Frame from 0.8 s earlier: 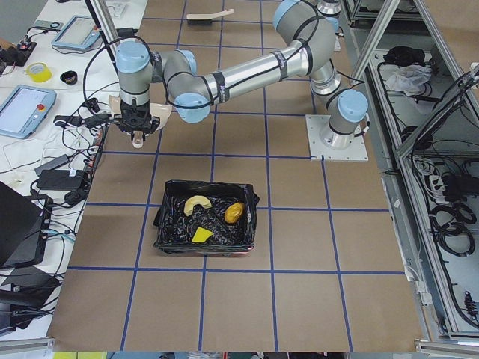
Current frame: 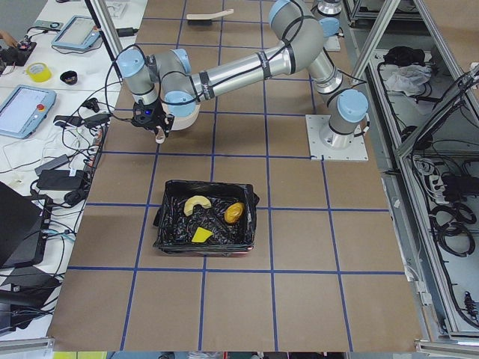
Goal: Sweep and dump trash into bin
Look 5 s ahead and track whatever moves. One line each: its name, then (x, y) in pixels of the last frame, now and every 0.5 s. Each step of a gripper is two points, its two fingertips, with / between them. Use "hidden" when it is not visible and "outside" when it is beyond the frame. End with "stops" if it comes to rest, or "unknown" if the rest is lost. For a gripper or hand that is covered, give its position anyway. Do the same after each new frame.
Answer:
beige plastic dustpan: (171, 117) (176, 118) (181, 118) (187, 119) (188, 120) stops
robot's left gripper: (167, 137)/(160, 137) (175, 136)/(168, 136) (180, 138)/(173, 138) (185, 137)/(177, 137) (188, 137)/(180, 138) (188, 137)/(180, 138) (190, 137)/(176, 137) (183, 133)/(161, 132) (174, 125)/(152, 120) (172, 97)/(154, 86) (179, 79)/(168, 64)

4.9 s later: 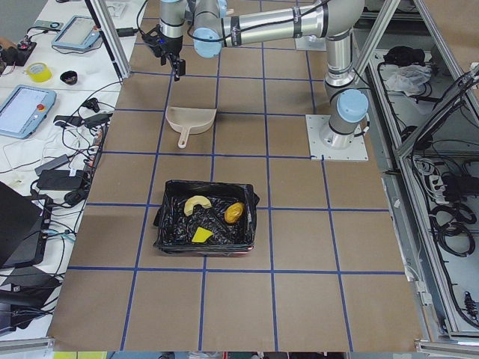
robot's left gripper: (176, 81)/(164, 66) (185, 72)/(180, 56) (194, 65)/(195, 51) (204, 66)/(209, 52) (203, 67)/(208, 53) (201, 68)/(206, 54) (202, 67)/(206, 54) (200, 66)/(204, 52) (200, 69)/(204, 55) (199, 71)/(203, 58) (202, 74)/(206, 60)

